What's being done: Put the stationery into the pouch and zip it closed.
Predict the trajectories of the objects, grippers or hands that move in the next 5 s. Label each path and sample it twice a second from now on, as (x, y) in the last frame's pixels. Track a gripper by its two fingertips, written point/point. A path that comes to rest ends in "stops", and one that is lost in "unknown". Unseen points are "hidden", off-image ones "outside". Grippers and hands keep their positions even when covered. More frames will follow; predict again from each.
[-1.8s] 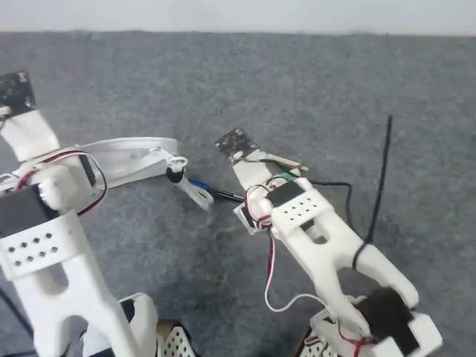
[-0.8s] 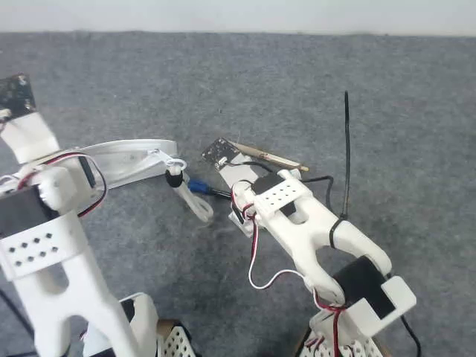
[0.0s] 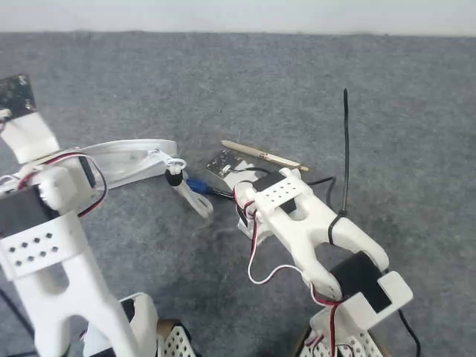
white pen: hidden hidden hidden (275, 220) (256, 201) (219, 190) (184, 177) (170, 154) (155, 153) (139, 158) (127, 163)
right gripper: (252, 225)/(263, 216) (254, 221)/(264, 212) (256, 216)/(266, 208) (252, 201)/(263, 193) (234, 185)/(247, 174) (193, 177)/(208, 166) (156, 165)/(173, 153) (147, 143)/(167, 129) (133, 144)/(153, 130) (118, 151)/(136, 137) (108, 159)/(123, 146)

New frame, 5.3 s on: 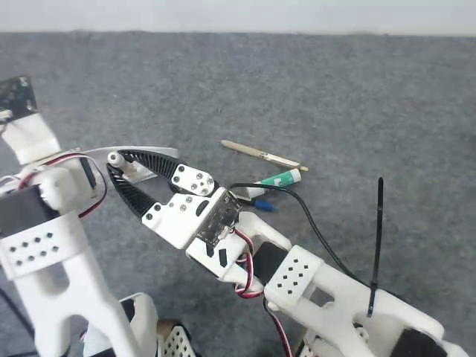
translucent white zipper pouch: (112, 169) (112, 168) (110, 167) (107, 165) (106, 164) (106, 164) (106, 164) (95, 164) stops
left gripper: (68, 176)/(72, 171) (68, 176)/(72, 171) (65, 176)/(69, 171) (61, 176)/(66, 171) (60, 176)/(65, 171) (60, 176)/(65, 171) (60, 176)/(65, 171) (53, 178)/(57, 174) stops
right gripper: (107, 164)/(119, 151) (114, 167)/(133, 144) (130, 165)/(152, 142) (146, 163)/(172, 141) (177, 163)/(198, 143) (218, 165)/(229, 147) (245, 170)/(251, 148) (263, 177)/(271, 151) (272, 179)/(281, 155) (278, 185)/(287, 161) (274, 172)/(294, 181)

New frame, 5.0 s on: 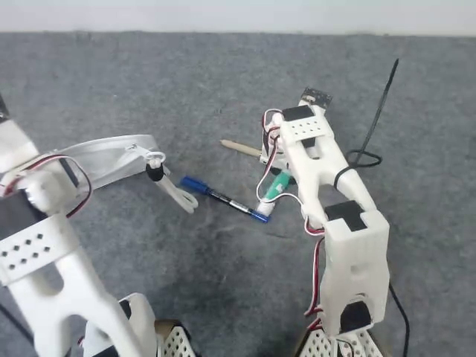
translucent white zipper pouch: (95, 164) (95, 164) (95, 164) (95, 164) (110, 158) (132, 155) stops
green and white glue stick: (276, 190) (275, 188) (276, 180) (272, 186) (262, 192) (253, 187) (228, 144) (184, 110) (174, 113) (164, 116) (155, 135)
left gripper: (53, 178)/(57, 174) (53, 178)/(57, 174) (53, 178)/(57, 174) (53, 178)/(57, 174) (66, 170)/(71, 166) (86, 164)/(90, 159) (90, 163)/(94, 158) stops
right gripper: (274, 172)/(294, 181) (274, 170)/(292, 178) (275, 161)/(294, 170) (270, 165)/(289, 173) (259, 168)/(278, 174) (250, 157)/(269, 160) (231, 110)/(251, 114) (184, 73)/(207, 77) (174, 80)/(196, 81) (163, 88)/(185, 85) (151, 117)/(174, 110)

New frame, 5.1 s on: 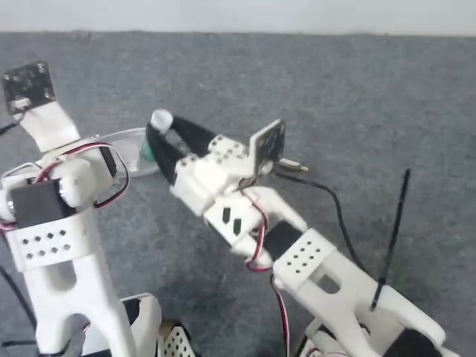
translucent white zipper pouch: (135, 154) (135, 156) (135, 156) (118, 160) (82, 167) (71, 169) (70, 170) (70, 170) (70, 170) (78, 168) (103, 157)
green and white glue stick: (153, 140) (146, 154) (135, 162) (118, 163) (84, 163) (77, 162) (76, 163) (76, 163) (76, 163) (83, 163) (103, 159)
blue and black marker: hidden (227, 198) (227, 198) (227, 198) (227, 198) (227, 198) hidden hidden hidden (214, 201) (220, 155)
left gripper: (90, 163)/(94, 158) (91, 164)/(95, 160) (91, 164)/(95, 160) (75, 170)/(80, 166) (42, 182)/(46, 178) (32, 186)/(37, 181) (31, 187)/(36, 182) (31, 187)/(36, 183) (31, 187)/(36, 183) (38, 184)/(42, 179) (61, 169)/(65, 164)
right gripper: (148, 124)/(172, 116) (144, 149)/(162, 133) (147, 148)/(172, 124) (149, 154)/(174, 128) (159, 163)/(182, 138) (174, 173)/(198, 150) (186, 194)/(209, 172) (192, 198)/(213, 179) (199, 193)/(209, 183) (194, 184)/(204, 176) (211, 128)/(222, 126)

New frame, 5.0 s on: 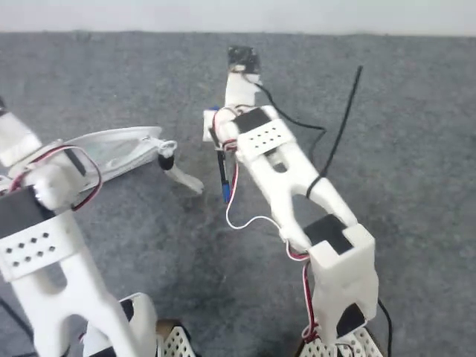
translucent white zipper pouch: (103, 157) (125, 152) (131, 152) stops
green and white glue stick: (103, 159) (123, 160) (129, 161) stops
blue and black marker: (220, 155) (228, 133) (231, 124) (227, 130) (219, 143) (216, 124) (198, 108) (173, 114) (152, 126) (144, 140) (140, 151)
left gripper: (61, 169)/(65, 164) (82, 162)/(86, 157) (87, 160)/(91, 156) stops
right gripper: (211, 128)/(222, 126) (221, 100)/(234, 100) (225, 88)/(241, 90) (221, 96)/(239, 95) (215, 114)/(236, 110) (219, 101)/(242, 94) (201, 86)/(225, 79) (171, 91)/(192, 83) (139, 105)/(158, 92) (135, 123)/(151, 112) (141, 130)/(160, 124)

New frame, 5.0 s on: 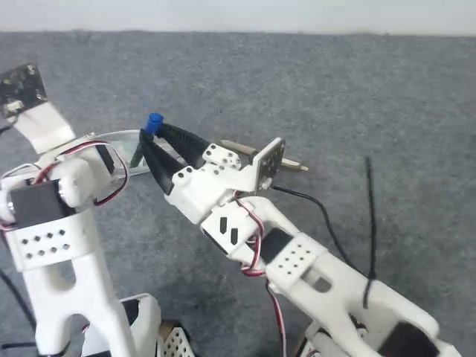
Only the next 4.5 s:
translucent white zipper pouch: (132, 154) (133, 155) (136, 156) (132, 153) (115, 156) (109, 158) stops
blue and black marker: (140, 151) (140, 161) (131, 167) hidden hidden hidden hidden hidden hidden hidden
left gripper: (88, 161)/(92, 157) (88, 161)/(93, 157) (91, 162)/(95, 158) (87, 163)/(92, 159) (69, 167)/(73, 163) (64, 170)/(68, 165) stops
right gripper: (141, 130)/(160, 124) (148, 147)/(167, 141) (141, 161)/(166, 142) (167, 145)/(195, 126) (218, 115)/(251, 103) (225, 112)/(254, 100) (222, 141)/(250, 124) (226, 153)/(251, 134) (232, 156)/(251, 138) (237, 153)/(246, 143)

